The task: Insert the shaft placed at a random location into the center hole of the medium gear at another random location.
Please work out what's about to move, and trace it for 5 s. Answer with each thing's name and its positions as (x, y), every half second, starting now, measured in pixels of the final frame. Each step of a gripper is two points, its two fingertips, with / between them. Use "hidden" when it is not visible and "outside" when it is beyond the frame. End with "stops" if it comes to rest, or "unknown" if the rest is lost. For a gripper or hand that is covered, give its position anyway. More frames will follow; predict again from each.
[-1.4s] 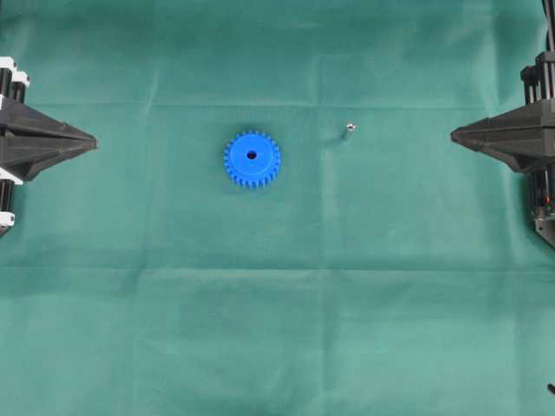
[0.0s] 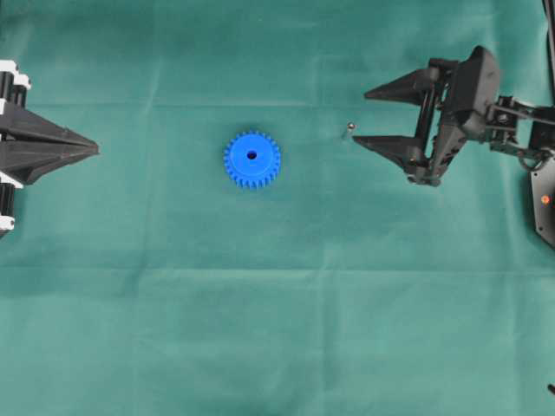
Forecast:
small metal shaft: (349, 132) (349, 132) (348, 131) (348, 130) (350, 126) (352, 119) (316, 124) (272, 132) (253, 138) (252, 142) (252, 145)
robot's right gripper: (351, 139)/(362, 91) (340, 143)/(351, 101) (338, 137)/(345, 112) (340, 129)/(342, 122) (345, 118)/(347, 111) (346, 114)/(348, 107) (318, 119)/(320, 111) (258, 132)/(259, 124) (240, 137)/(241, 129) (240, 140)/(242, 132) (240, 143)/(241, 135)

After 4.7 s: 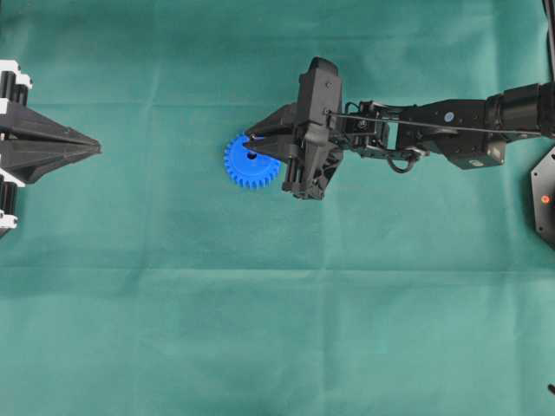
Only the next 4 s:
robot's right gripper: (240, 142)/(241, 134) (240, 144)/(241, 137) (238, 142)/(240, 134) (238, 140)/(239, 132) (239, 147)/(240, 140) (242, 154)/(243, 147) (242, 154)/(243, 147) (238, 173)/(246, 126) (236, 161)/(244, 110)

